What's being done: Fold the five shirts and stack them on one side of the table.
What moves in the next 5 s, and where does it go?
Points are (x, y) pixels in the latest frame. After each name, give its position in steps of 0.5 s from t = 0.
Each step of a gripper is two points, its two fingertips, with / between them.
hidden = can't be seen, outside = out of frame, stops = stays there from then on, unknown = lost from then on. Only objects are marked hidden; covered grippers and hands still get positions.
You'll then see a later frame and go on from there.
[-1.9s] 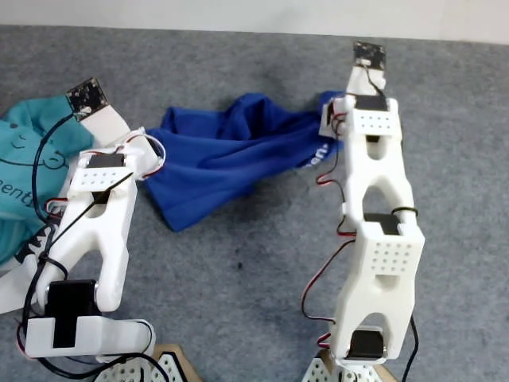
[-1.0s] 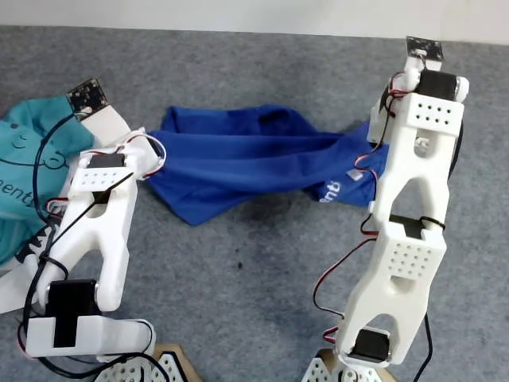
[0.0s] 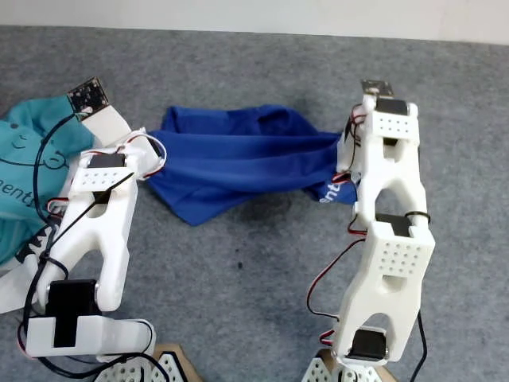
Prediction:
right gripper: (347, 163)/(375, 166) (356, 152)/(382, 155) (366, 141)/(389, 145) (368, 143)/(375, 145) (375, 126)/(382, 127) (386, 124)/(395, 127) (392, 145)/(411, 150) (390, 158)/(414, 163) (387, 147)/(411, 152) (378, 137)/(397, 140) (380, 139)/(387, 141)

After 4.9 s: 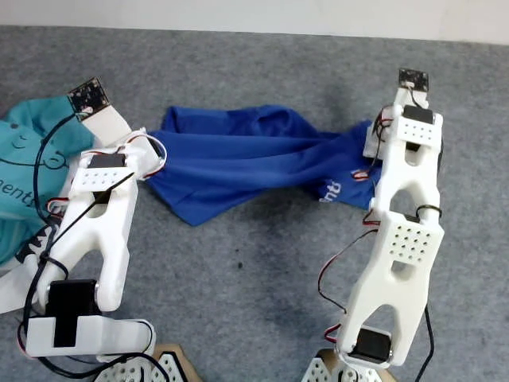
blue T-shirt: (264, 159) (266, 156) (269, 153) (262, 158) (262, 158) (261, 165) (261, 182) (262, 200) (259, 204) stops
left gripper: (143, 162)/(149, 157) (143, 162)/(149, 157) (143, 162)/(149, 157) (143, 162)/(149, 157) (143, 162)/(149, 158) (140, 175)/(146, 171) (136, 198)/(142, 196) (132, 216)/(139, 215) (131, 215)/(137, 215) (136, 213)/(142, 213) (137, 213)/(144, 213)
right gripper: (377, 142)/(385, 144) (391, 125)/(398, 127) (401, 109)/(407, 111) (377, 126)/(383, 127) (379, 124)/(385, 126) (388, 154)/(395, 156) (389, 198)/(396, 200) (389, 235)/(396, 237) (381, 243)/(392, 245) (365, 247)/(387, 250) (373, 245)/(396, 251)

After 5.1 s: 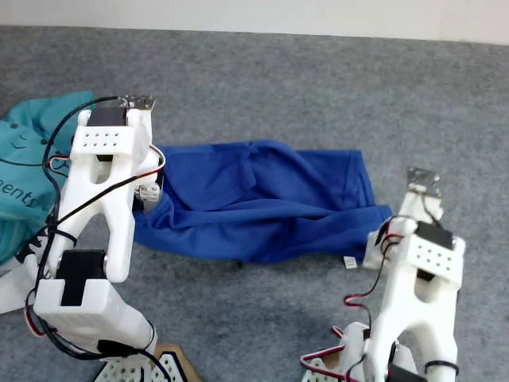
blue T-shirt: (259, 204) (262, 205) (266, 202) (275, 203) (286, 208) (280, 224) (282, 226) (279, 214) (276, 201) (273, 194) (273, 194)
left gripper: (138, 213)/(144, 213) (152, 213)/(158, 214) (149, 205)/(155, 205) (118, 186)/(126, 185) (72, 164)/(81, 162) (62, 171)/(70, 168) (98, 167)/(107, 163) (121, 149)/(133, 146) (137, 130)/(155, 127) (137, 115)/(175, 108) (137, 139)/(201, 129)
right gripper: (375, 244)/(398, 251) (384, 238)/(393, 240) (395, 224)/(402, 227) (421, 207)/(429, 211) (453, 192)/(463, 196) (453, 201)/(463, 205) (436, 181)/(443, 185) (423, 160)/(432, 165) (413, 140)/(424, 147) (410, 122)/(432, 133) (420, 118)/(451, 133)

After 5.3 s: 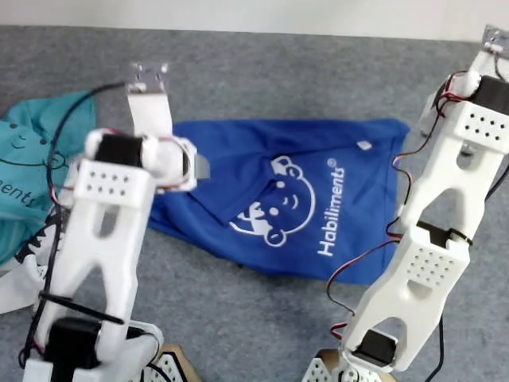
left gripper: (153, 172)/(209, 168) (177, 200)/(228, 202) (192, 212)/(236, 215) (205, 212)/(227, 214) (210, 199)/(219, 200) (207, 177)/(216, 178) (205, 156)/(213, 155) (197, 147)/(204, 146) (185, 147)/(192, 145) (173, 146)/(181, 144) (171, 144)/(178, 141)
right gripper: (418, 130)/(449, 144) (404, 160)/(436, 172) (398, 175)/(429, 185) (395, 180)/(426, 189) (390, 171)/(420, 181) (384, 153)/(412, 166) (379, 135)/(403, 150) (376, 128)/(396, 142) (376, 130)/(390, 139) (376, 132)/(384, 137) (377, 129)/(383, 133)

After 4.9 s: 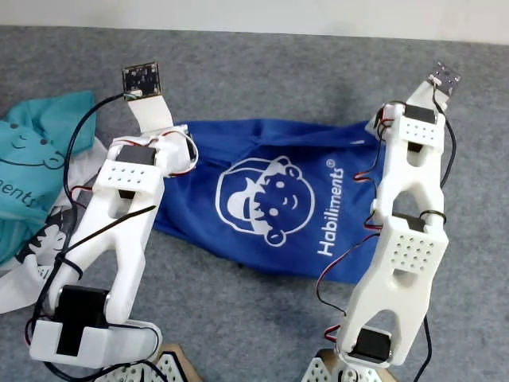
blue T-shirt: (273, 194) (273, 192) (272, 168) (273, 150) (265, 166) (253, 193) (252, 179) (252, 165) (250, 169) (249, 186) (247, 204)
left gripper: (171, 146)/(178, 144) (169, 132)/(177, 130) (157, 83)/(166, 80) (118, 49)/(129, 46) (70, 42)/(83, 39) outside outside (134, 30)/(146, 26) (135, 78)/(146, 75) (137, 158)/(146, 157) (138, 239)/(146, 238)
right gripper: (376, 132)/(383, 136) (379, 115)/(386, 119) (403, 80)/(410, 85) (444, 46)/(453, 50) (492, 55)/(501, 60) (486, 94)/(492, 100) (444, 81)/(451, 86) (402, 69)/(410, 72) (384, 84)/(392, 87) (382, 118)/(390, 120) (380, 152)/(387, 153)

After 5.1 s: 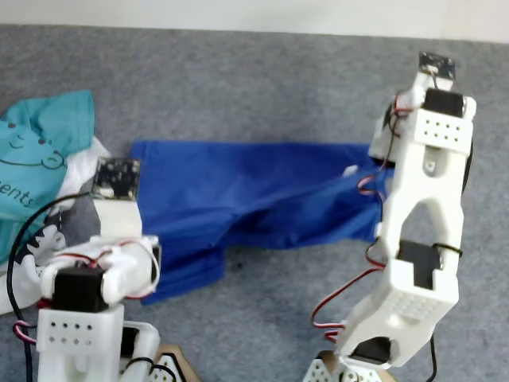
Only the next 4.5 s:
left gripper: (138, 255)/(146, 255) (138, 258)/(154, 259) (131, 249)/(192, 251) (141, 207)/(177, 208) (147, 180)/(166, 180) (147, 175)/(161, 175) (146, 171)/(156, 171) stops
right gripper: (379, 158)/(387, 160) (375, 162)/(384, 163) (359, 162)/(385, 165) (367, 160)/(392, 165) (370, 172)/(395, 178) (367, 205)/(389, 210) (366, 231)/(384, 234) (379, 232)/(390, 235) (399, 218)/(413, 223) (410, 187)/(430, 195)

